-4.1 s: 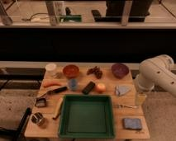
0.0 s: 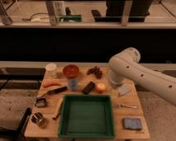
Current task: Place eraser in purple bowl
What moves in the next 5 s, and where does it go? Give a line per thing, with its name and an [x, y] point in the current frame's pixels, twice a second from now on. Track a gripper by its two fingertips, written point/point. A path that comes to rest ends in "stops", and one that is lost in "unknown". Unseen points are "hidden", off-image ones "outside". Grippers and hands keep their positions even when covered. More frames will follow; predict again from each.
robot's right gripper: [114, 98]/[107, 78] [109, 96]/[103, 77] [106, 93]/[99, 75] [103, 91]/[97, 74] [99, 88]/[92, 71] [96, 86]/[89, 70] [94, 87]/[86, 70] [91, 88]/[82, 73] [89, 90]/[80, 75] stops

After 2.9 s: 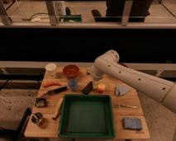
robot's right gripper: [94, 86]/[86, 70] [91, 88]/[83, 72] [89, 89]/[80, 74] [88, 90]/[80, 75] [88, 90]/[80, 75] [90, 92]/[82, 78] [90, 92]/[81, 78] [89, 92]/[80, 79] [90, 92]/[81, 79] [91, 92]/[83, 81] [88, 89]/[85, 84]

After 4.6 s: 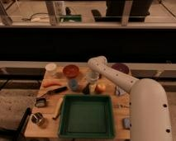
black rectangular eraser: [89, 88] [90, 87] [91, 84] [95, 79] [101, 74] [109, 69] [115, 66] [118, 66] [120, 66] [119, 65] [119, 67]
robot's right gripper: [90, 92]/[83, 81] [88, 88]/[85, 85] [91, 83]/[91, 82] [94, 77]/[93, 76] [100, 72]/[99, 72] [109, 68]/[108, 67] [114, 64]/[114, 63] [118, 64]/[118, 63] [121, 64]/[120, 63] [120, 67]/[119, 58] [120, 70]/[118, 56]

